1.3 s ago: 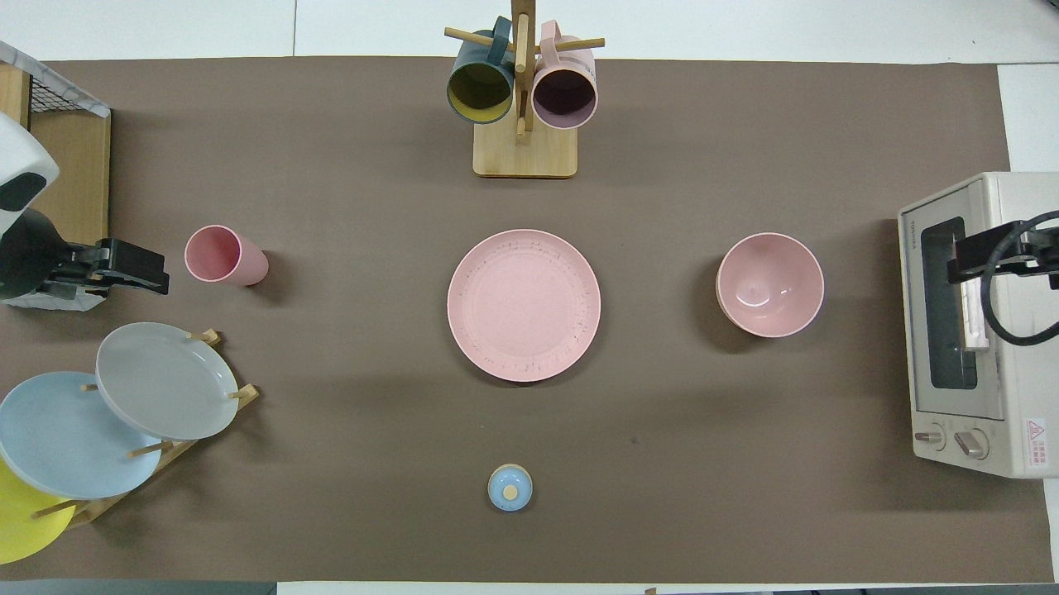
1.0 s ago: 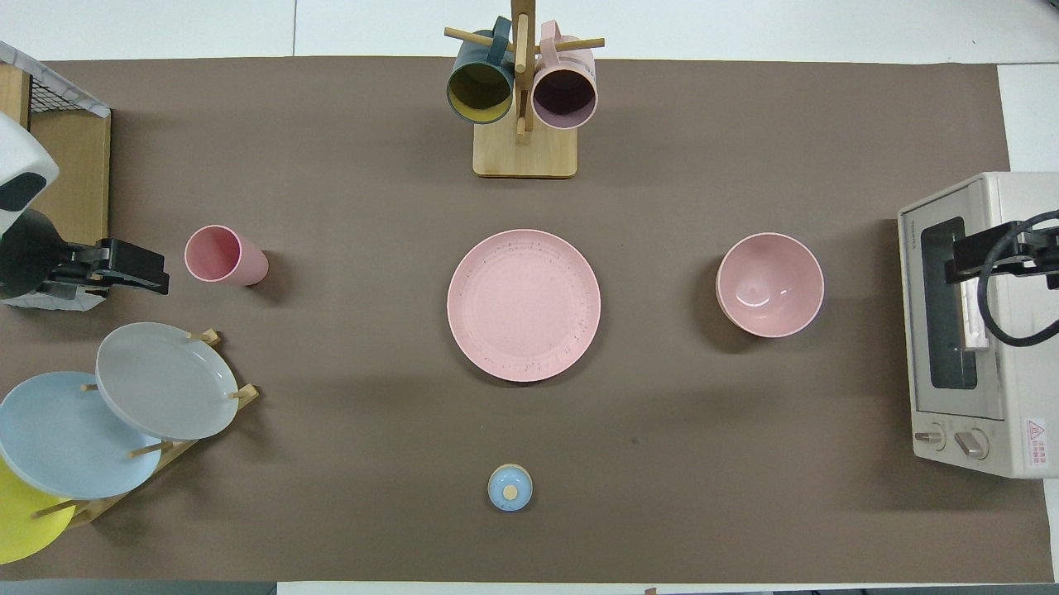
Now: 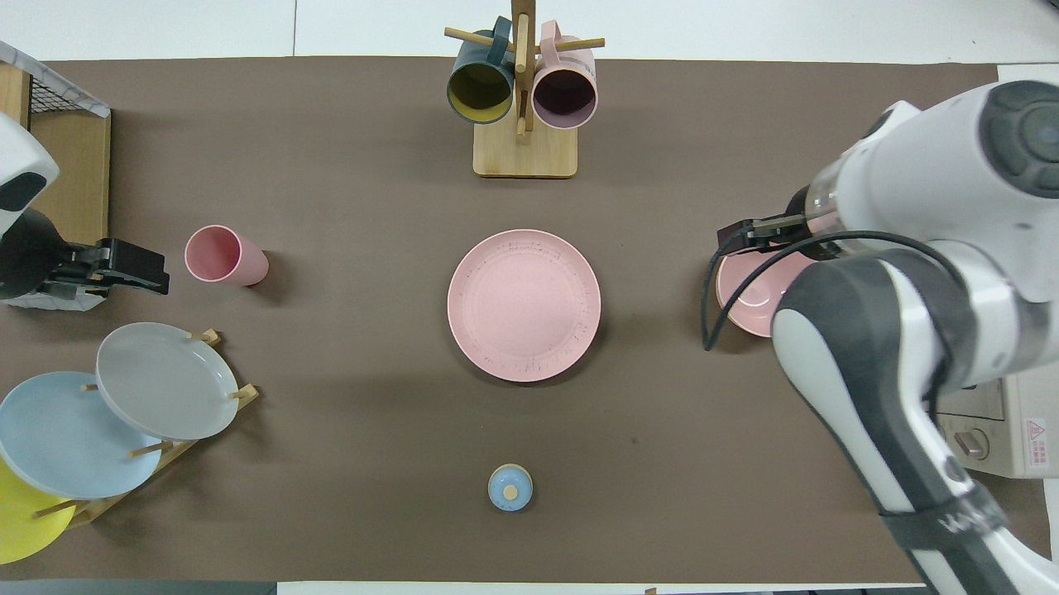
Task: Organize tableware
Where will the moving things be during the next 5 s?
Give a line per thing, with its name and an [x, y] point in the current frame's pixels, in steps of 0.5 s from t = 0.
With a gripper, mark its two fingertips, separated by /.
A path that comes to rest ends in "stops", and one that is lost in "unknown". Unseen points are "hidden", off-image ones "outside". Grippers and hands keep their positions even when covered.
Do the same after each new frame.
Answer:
pink bowl: [769, 284] [769, 284] hidden hidden hidden [533, 295] [525, 306] hidden [523, 309] stops
pink handleless cup: [225, 256] [225, 256] [225, 256] [225, 256] [225, 256] [225, 256] [225, 256] [228, 260] [220, 250] [286, 232] [475, 268]
robot's left gripper: [157, 282]/[69, 287] [157, 281]/[69, 287] [156, 281]/[68, 287] [156, 281]/[68, 287] [168, 251]/[85, 258] [247, 229]/[182, 234] [263, 245]/[201, 255] [268, 256]/[241, 261] [248, 245]/[245, 246] [312, 221]/[308, 222] [506, 262]/[502, 263]
robot's right gripper: [808, 237]/[734, 246] [759, 272]/[698, 281] [735, 294]/[697, 299] [696, 292]/[693, 292] [541, 296]/[538, 296] [491, 295]/[489, 295] [483, 305]/[480, 305] [487, 309]/[468, 308] [564, 259]/[532, 255] [862, 246]/[785, 240] [963, 283]/[872, 279]

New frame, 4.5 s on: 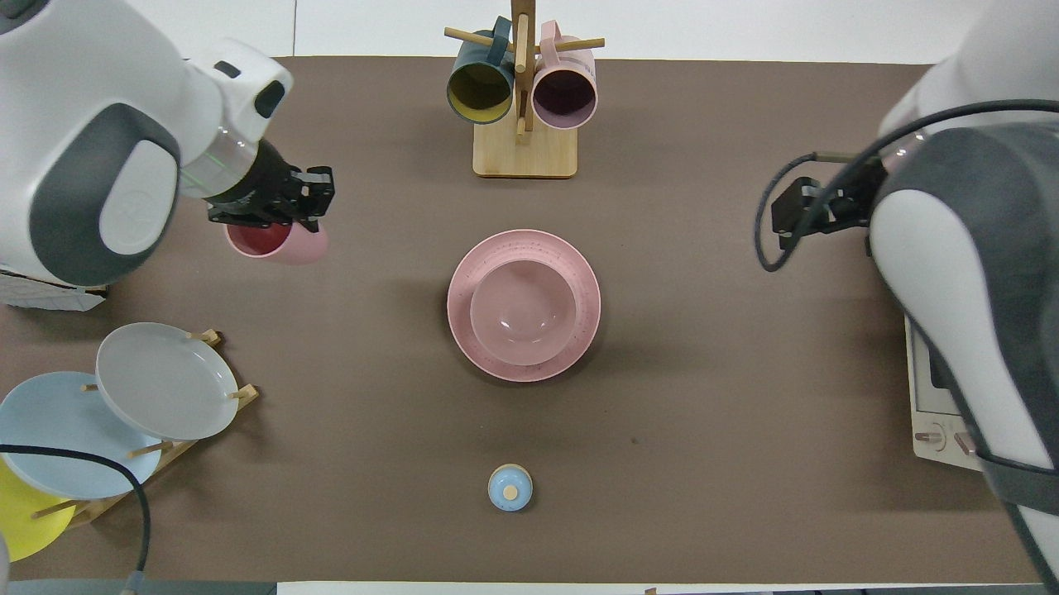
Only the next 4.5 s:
pink handleless cup: [273, 230] [462, 265] hidden hidden hidden [518, 297] stops
robot's left gripper: [299, 221]/[295, 222] [497, 259]/[494, 260] [539, 270]/[536, 271] [535, 276]/[532, 277] [537, 277]/[533, 278] [553, 269]/[511, 284] [428, 229]/[353, 255] [180, 241]/[93, 259] [165, 279]/[75, 294] [146, 299]/[51, 315]
robot's right gripper: [843, 244]/[771, 238] [962, 279]/[871, 274] [989, 282]/[898, 282] [997, 277]/[908, 274] [1001, 280]/[912, 277] [1017, 281]/[928, 275] [1019, 281]/[930, 275] [1019, 281]/[930, 275] stops

